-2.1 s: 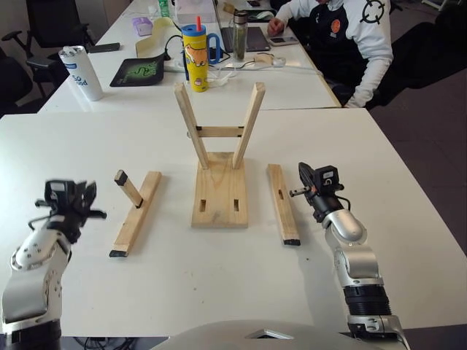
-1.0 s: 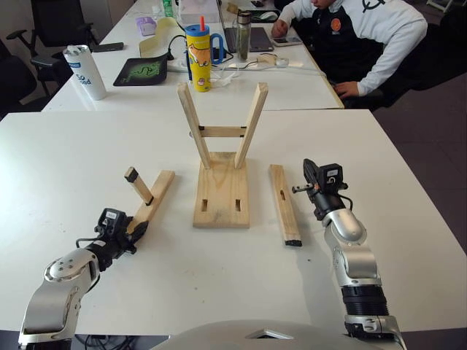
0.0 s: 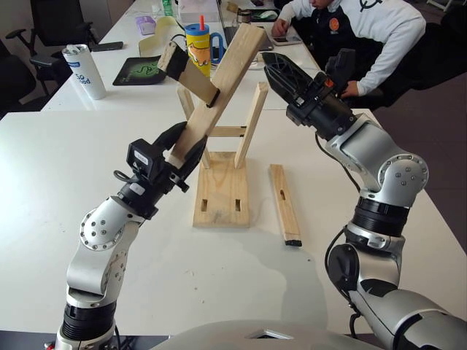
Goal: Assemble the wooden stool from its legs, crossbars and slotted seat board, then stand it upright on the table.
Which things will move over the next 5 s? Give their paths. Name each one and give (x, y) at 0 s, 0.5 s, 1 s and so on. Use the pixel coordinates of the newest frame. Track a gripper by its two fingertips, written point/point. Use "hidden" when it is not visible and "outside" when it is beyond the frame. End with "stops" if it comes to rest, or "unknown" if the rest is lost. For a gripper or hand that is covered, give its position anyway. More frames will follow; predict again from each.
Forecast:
wooden stool seat board with two legs: (222, 165) (222, 165) (222, 165) (222, 165) (222, 165) (222, 165) (231, 148) (235, 136) (238, 136) stops
wooden leg with crossbar: (209, 93) (230, 106) (238, 109) (249, 124) (261, 138) (261, 143) (260, 144) (275, 131) (282, 129) (279, 132) (277, 135)
left gripper: (187, 121)/(207, 135) (207, 133)/(225, 149) (209, 132)/(227, 148) (193, 165)/(210, 180) (176, 199)/(192, 212) (189, 212)/(202, 229) (209, 192)/(222, 208) (221, 162)/(238, 174) (199, 160)/(218, 170) stops
right gripper: (262, 52)/(271, 58) (260, 46)/(266, 76) (259, 62)/(266, 74) (269, 83)/(276, 93) (278, 104)/(285, 113) (278, 110)/(285, 118) (277, 112)/(284, 120) (291, 99)/(298, 106) (295, 98)/(303, 103) (317, 78)/(330, 81) (339, 57)/(358, 60)

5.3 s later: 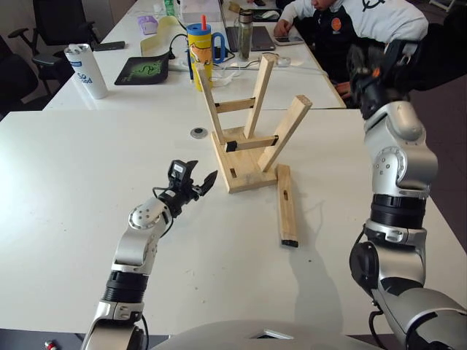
slotted wooden leg: (287, 205) (286, 205) (285, 205) (295, 197) (306, 188) (312, 181) (316, 170) (337, 118) (358, 66) (279, 46) (232, 75)
left gripper: (198, 160)/(217, 170) (199, 160)/(219, 170) (200, 160)/(220, 169) (200, 161)/(219, 171) (200, 162)/(220, 171) (201, 163)/(221, 172) (201, 161)/(221, 170) (193, 150)/(215, 157) (185, 139)/(209, 144) (188, 83)/(205, 79) (191, 79)/(206, 69)
right gripper: (352, 45)/(374, 47) (321, 113)/(334, 115) (289, 180)/(293, 183) (292, 185)/(296, 188) (300, 168)/(303, 170) (302, 156)/(308, 156) (299, 167)/(317, 162) (323, 117)/(343, 112) (347, 67)/(369, 61) (266, 49)/(292, 35) (227, 91)/(248, 68)

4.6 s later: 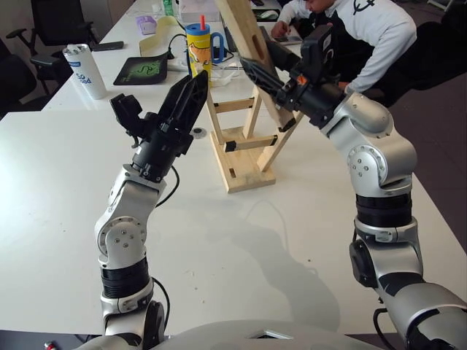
wooden stool seat board with two legs: (239, 134) (239, 134) (239, 134) (239, 134) (239, 134) (239, 134) (239, 134) (239, 134) (238, 133) (230, 132) (226, 131)
wooden leg with crossbar: (276, 136) (276, 136) (276, 136) (276, 136) (276, 136) (276, 136) (276, 136) (276, 136) (274, 135) (262, 135) (254, 135)
slotted wooden leg: (255, 52) (227, 81) (223, 105) (219, 120) (215, 121) (199, 119) (161, 107) (157, 120) (159, 128) (170, 145) (176, 152)
left gripper: (190, 75)/(206, 70) (191, 79)/(207, 69) (191, 81)/(205, 71) (190, 82)/(201, 72) (186, 84)/(194, 75) (167, 85)/(174, 76) (119, 79)/(124, 69) (119, 93)/(124, 84) (126, 103)/(131, 94) (140, 124)/(144, 116) (148, 132)/(151, 125)
right gripper: (240, 59)/(266, 41) (223, 99)/(244, 74) (221, 121)/(236, 96) (219, 135)/(231, 110) (217, 139)/(228, 111) (226, 125)/(240, 97) (273, 54)/(299, 41) (278, 92)/(300, 87) (281, 107)/(298, 107) (268, 107)/(284, 108) (260, 108)/(276, 108)

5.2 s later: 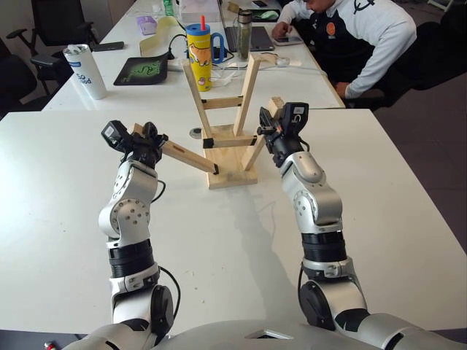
slotted wooden leg: (176, 150) (183, 144) (192, 141) (200, 138) (204, 134) (200, 135) (198, 137) stops
left gripper: (148, 129)/(151, 122) (158, 119)/(161, 112) (173, 115)/(178, 108) (187, 110)/(194, 105) (196, 105)/(204, 100) (190, 107)/(198, 102) (191, 117)/(200, 113) (191, 127)/(201, 123) (191, 133)/(201, 129) (187, 123)/(201, 120) (169, 76)/(192, 75)
right gripper: (260, 108)/(276, 109) (260, 108)/(276, 109) (263, 107)/(278, 108) (264, 106)/(280, 107) (266, 105)/(281, 106) (259, 104)/(274, 106) (255, 103)/(271, 103) (252, 101)/(268, 101) (251, 101)/(267, 100) (256, 103)/(271, 103) (256, 110)/(273, 110)

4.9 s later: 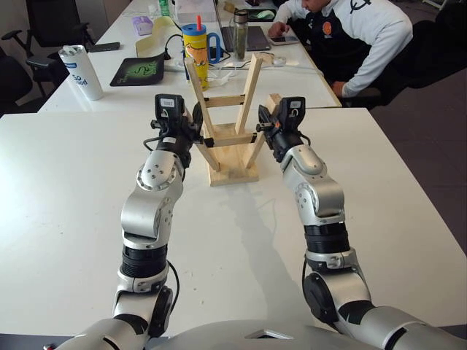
wooden leg with crossbar: (254, 133) (255, 135) (255, 135) (258, 135) (269, 133) (272, 133) (272, 133) (273, 132) (276, 130) (271, 131) (254, 136)
slotted wooden leg: (197, 139) (197, 137) (197, 137) (200, 138) (214, 140) (218, 141) (218, 141) (220, 141) (225, 141) (220, 140) (199, 138)
left gripper: (180, 104)/(199, 102) (137, 39)/(164, 37) (99, 44)/(123, 42) (73, 12)/(100, 11) (165, 74)/(180, 68) (177, 72)/(185, 64) (152, 34)/(161, 25) outside (143, 74)/(148, 66) (153, 107)/(159, 101) (171, 135)/(176, 130)
right gripper: (260, 105)/(276, 106) (254, 103)/(275, 102) (270, 64)/(291, 63) (278, 49)/(302, 47) (258, 97)/(279, 97) (244, 115)/(262, 111) (239, 127)/(255, 122) (238, 113)/(254, 110) (235, 76)/(254, 75) (273, 33)/(289, 32) (261, 114)/(269, 112)

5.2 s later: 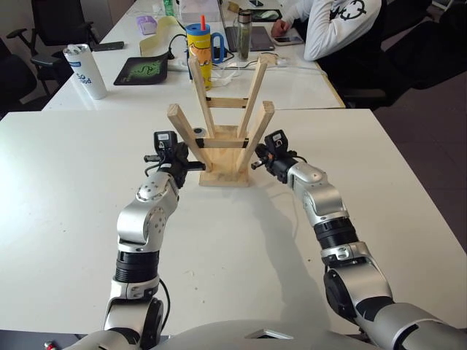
wooden stool seat board with two legs: (225, 132) (235, 127) (244, 121) (232, 126) (223, 130) (223, 130) (223, 130) (221, 132) (219, 136) (219, 143) (219, 149)
wooden leg with crossbar: (247, 139) (258, 141) (270, 143) (243, 140) (222, 137) (222, 137) (222, 137) (211, 140) (198, 143) (178, 147) (162, 149)
slotted wooden leg: (190, 138) (208, 128) (225, 119) (196, 123) (173, 126) (173, 126) (173, 126) (168, 125) (161, 123) (159, 120) (158, 117)
left gripper: (178, 146)/(183, 142) (192, 143)/(197, 139) (207, 141)/(212, 136) (199, 155)/(204, 152) (192, 166)/(196, 163) outside (148, 77)/(155, 74) (120, 91)/(126, 87) (85, 109)/(91, 104) (115, 150)/(120, 147) (139, 184)/(144, 182)
right gripper: (256, 147)/(260, 144) (260, 154)/(264, 152) (263, 162)/(268, 160) (259, 148)/(263, 147) (252, 128)/(256, 128) outside (216, 93)/(219, 95) (214, 113)/(217, 115) (211, 139)/(214, 141) (239, 149)/(242, 149) (261, 157)/(265, 156)

